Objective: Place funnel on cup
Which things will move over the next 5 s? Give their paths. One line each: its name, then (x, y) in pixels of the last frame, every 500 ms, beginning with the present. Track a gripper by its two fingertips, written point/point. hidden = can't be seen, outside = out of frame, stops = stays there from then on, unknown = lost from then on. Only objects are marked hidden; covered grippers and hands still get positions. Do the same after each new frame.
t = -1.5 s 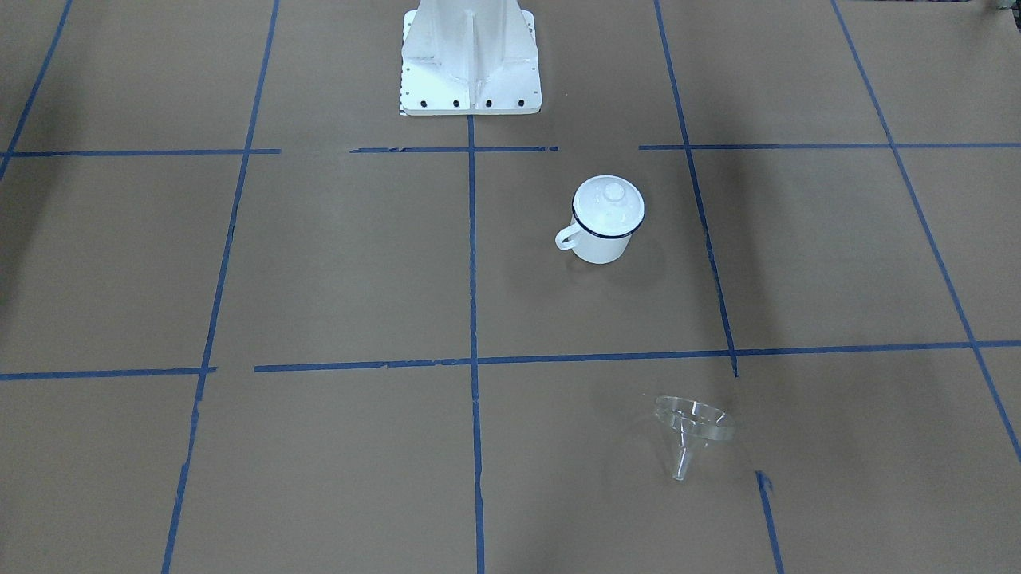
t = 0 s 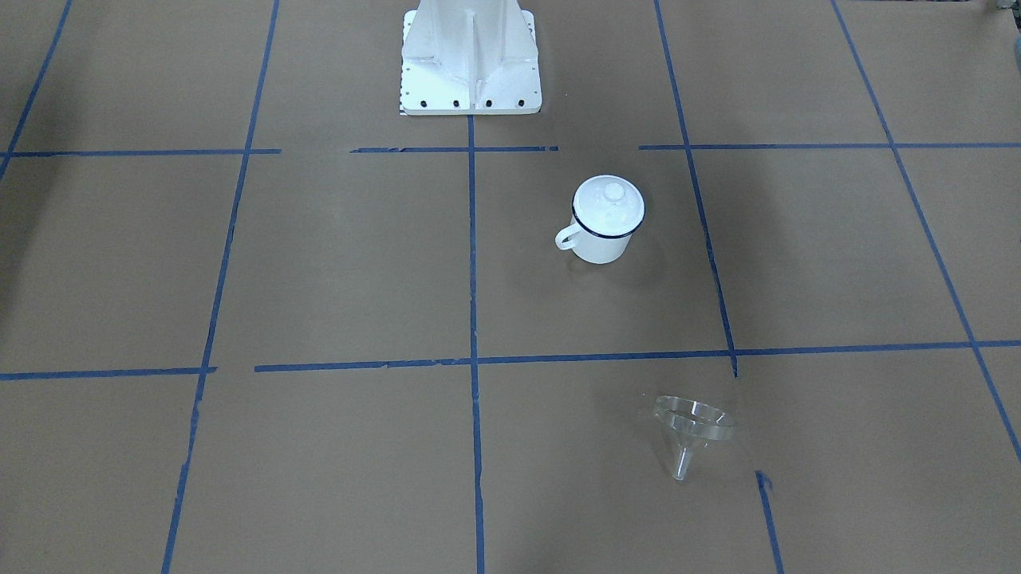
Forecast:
white round lid: (608, 203) (608, 203) (608, 203) (608, 203) (608, 203) (608, 203) (606, 204) (607, 202) (625, 182) (676, 140) (671, 162)
robot's left gripper: outside (920, 256)/(854, 245) (738, 209)/(680, 206) (666, 194)/(609, 199) (646, 191)/(591, 197) (638, 193)/(584, 199) (632, 198)/(584, 203) (622, 200)/(601, 202) (637, 179)/(615, 180) (703, 129)/(679, 128) (699, 172)/(678, 171)

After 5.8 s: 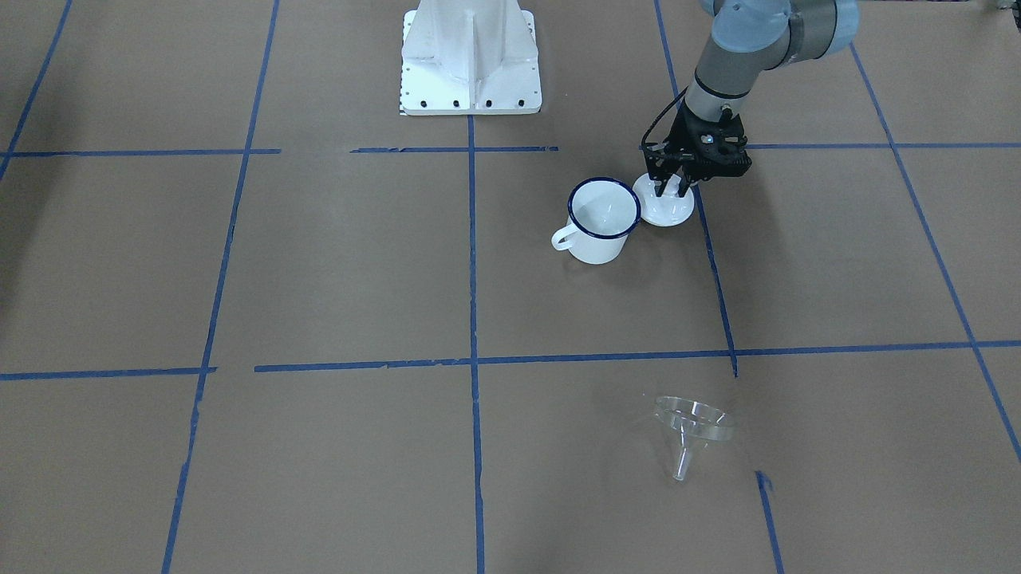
clear funnel: (691, 429) (691, 429) (691, 429) (691, 429) (691, 429) (691, 429) (691, 429) (689, 423) (687, 416) (685, 409) (686, 310)
robot's left gripper: (678, 196)/(658, 196) (676, 197)/(657, 196) (681, 197)/(653, 196) (708, 181)/(656, 181) (692, 219)/(657, 232) (673, 322)/(663, 345) (691, 400)/(690, 432) (694, 421)/(694, 449) (696, 443)/(696, 445) (687, 428)/(687, 429) (677, 322)/(676, 323)

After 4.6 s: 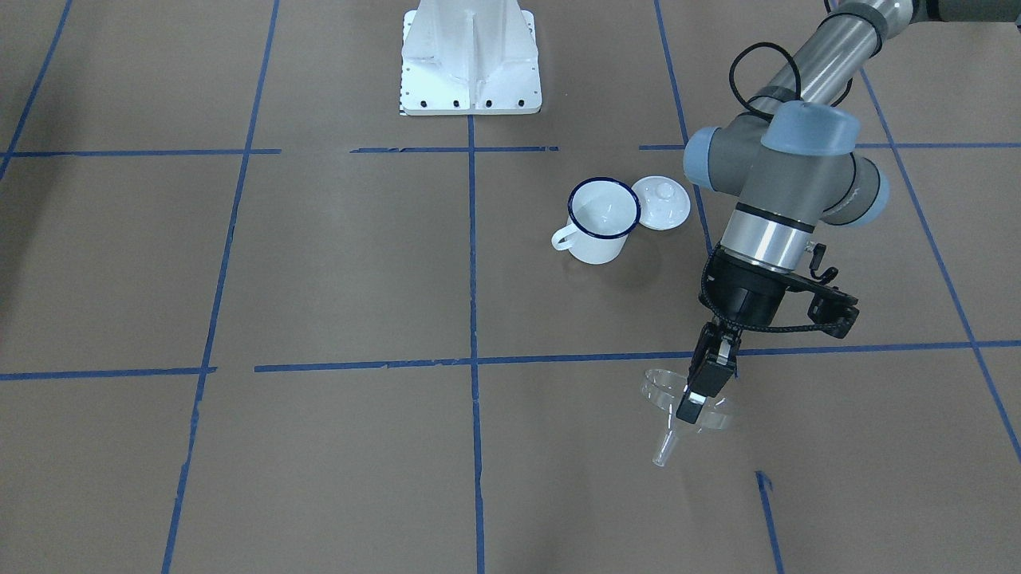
clear funnel: (684, 408) (686, 292) (687, 175) (665, 163) (636, 181) (614, 194) (608, 199) stops
robot's left gripper: (686, 420)/(686, 422) (676, 298)/(675, 299) (669, 173)/(668, 174) (632, 156)/(630, 157) (598, 198)/(596, 200) (586, 202)/(584, 203) (580, 210)/(578, 211) (578, 217)/(576, 218) (585, 216)/(570, 223) (626, 198)/(572, 213) (794, 226)/(734, 218)

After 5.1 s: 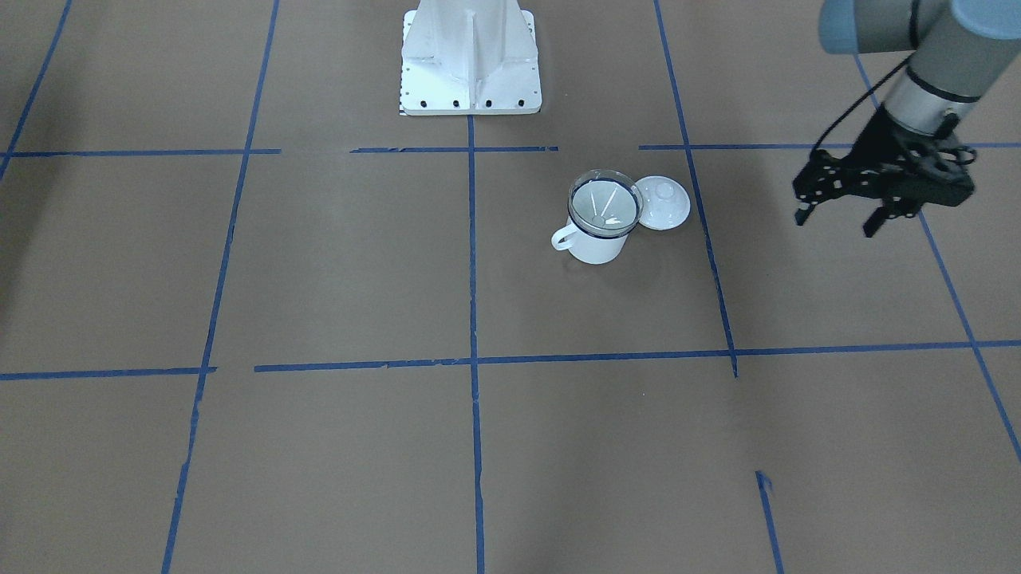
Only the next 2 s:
robot's left gripper: (860, 234)/(798, 223) outside outside stops

